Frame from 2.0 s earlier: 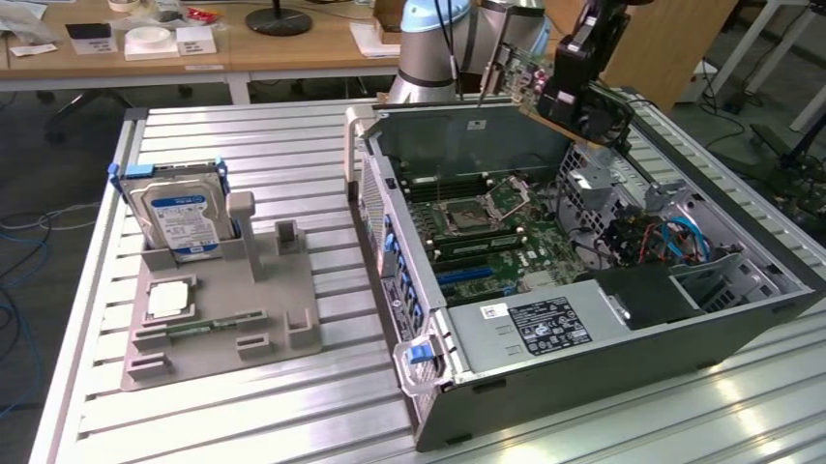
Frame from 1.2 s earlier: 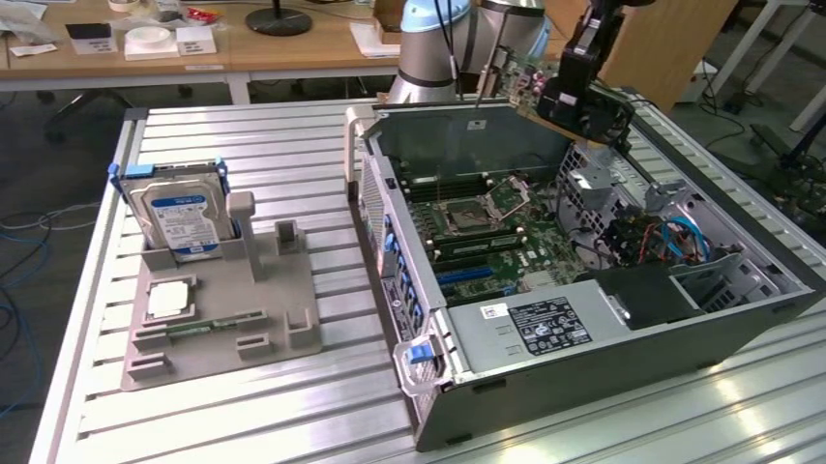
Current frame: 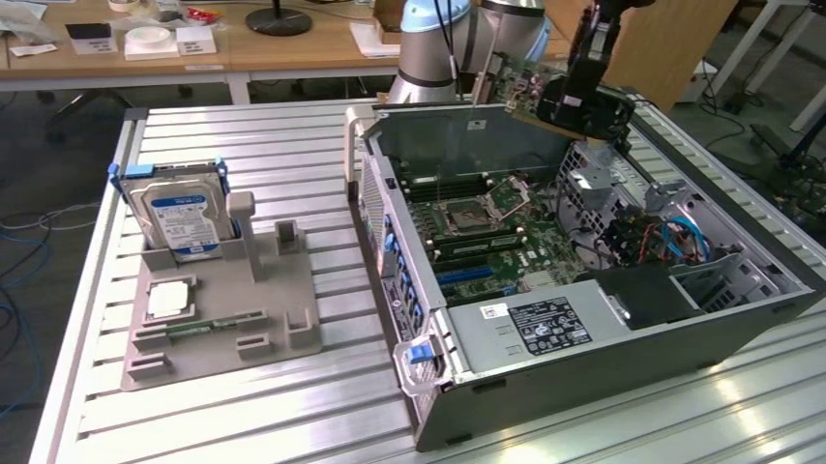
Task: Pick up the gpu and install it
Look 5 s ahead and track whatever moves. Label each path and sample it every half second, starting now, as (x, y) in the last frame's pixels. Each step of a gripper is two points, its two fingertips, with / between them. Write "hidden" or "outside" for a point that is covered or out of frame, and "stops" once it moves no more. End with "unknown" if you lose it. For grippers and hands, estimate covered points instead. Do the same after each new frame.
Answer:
green graphics card: (555, 97) (553, 97) (551, 97) (550, 97) (550, 98) (548, 99) (547, 100) (546, 102) (545, 104) stops

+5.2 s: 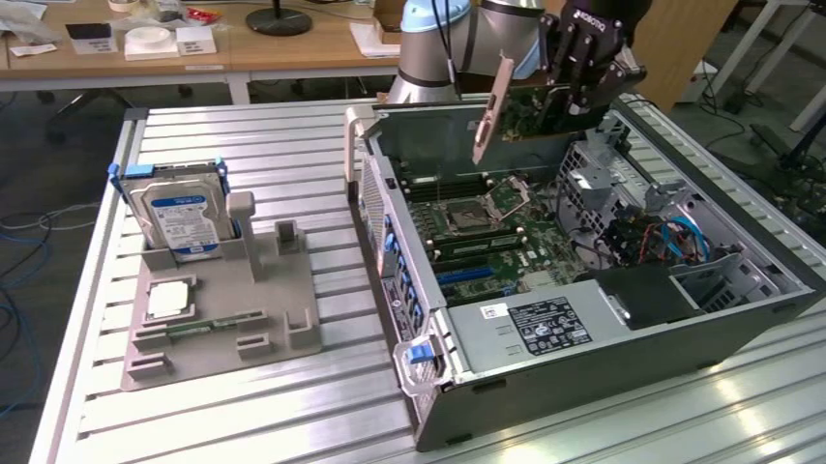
green graphics card: (542, 111) (540, 115) (539, 118) (537, 121) (534, 126) (532, 129) (530, 134) (526, 140) (523, 146) (519, 152) (514, 159)
gripper: (551, 121)/(561, 130) (550, 125)/(559, 134) (549, 127)/(558, 136) (549, 129)/(557, 138) (547, 134)/(555, 143) (546, 136)/(555, 146) (544, 142)/(552, 152) (541, 148)/(549, 158) (534, 153)/(541, 163) (530, 159)/(537, 169) (525, 165)/(531, 175)

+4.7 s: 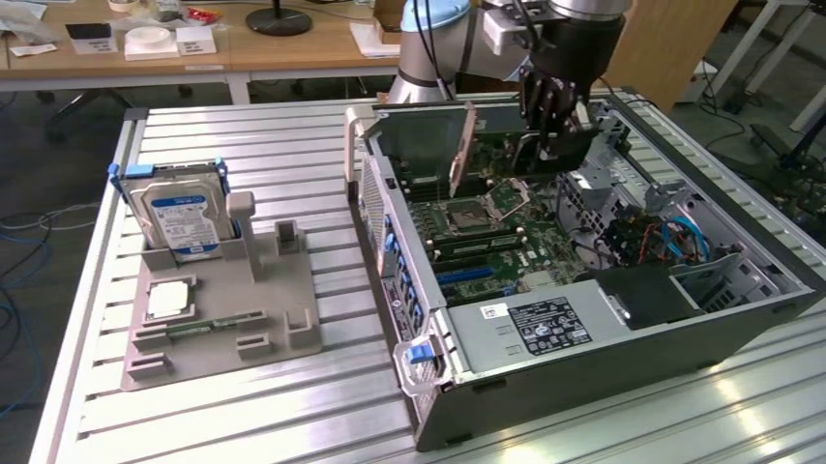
green graphics card: (518, 155) (512, 162) (507, 169) (501, 176) (495, 183) (491, 192) (490, 201) (489, 210) (487, 214) (485, 218) (484, 221)
gripper: (530, 162)/(536, 171) (520, 168)/(526, 178) (515, 174)/(521, 184) (512, 180)/(519, 191) (505, 187)/(511, 197) (503, 195)/(509, 205) (505, 206)/(511, 217) (504, 213)/(510, 224) (502, 218)/(508, 228) (497, 223)/(503, 233) (497, 226)/(503, 236)

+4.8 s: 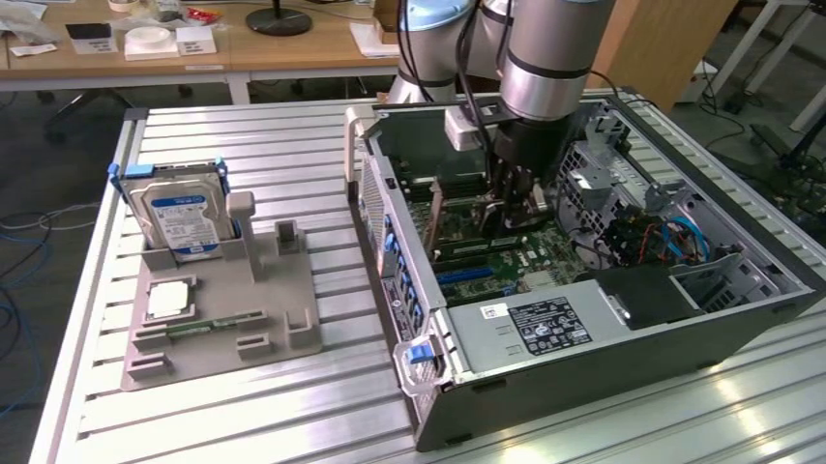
green graphics card: (484, 220) (484, 222) (484, 224) (483, 226) (482, 227) (481, 229) (479, 231) (478, 234) (476, 236) (475, 238) (472, 243)
gripper: (497, 224)/(503, 235) (497, 226)/(503, 237) (497, 226)/(503, 237) (495, 228)/(501, 239) (495, 229)/(501, 240) (495, 230)/(500, 240) (493, 233)/(498, 244) (492, 235)/(497, 245) (490, 237)/(496, 247) (490, 239)/(495, 250) (486, 243)/(491, 253)

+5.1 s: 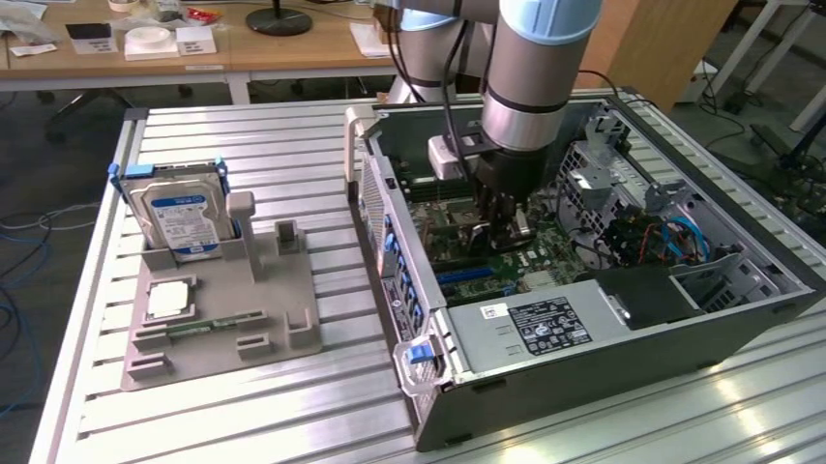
green graphics card: (471, 244) (470, 247) (468, 251) (466, 254) (464, 255) stops
gripper: (485, 243)/(490, 254) (484, 248)/(489, 259) (481, 251)/(486, 262) (479, 255)/(484, 266) (475, 257)/(480, 268) stops

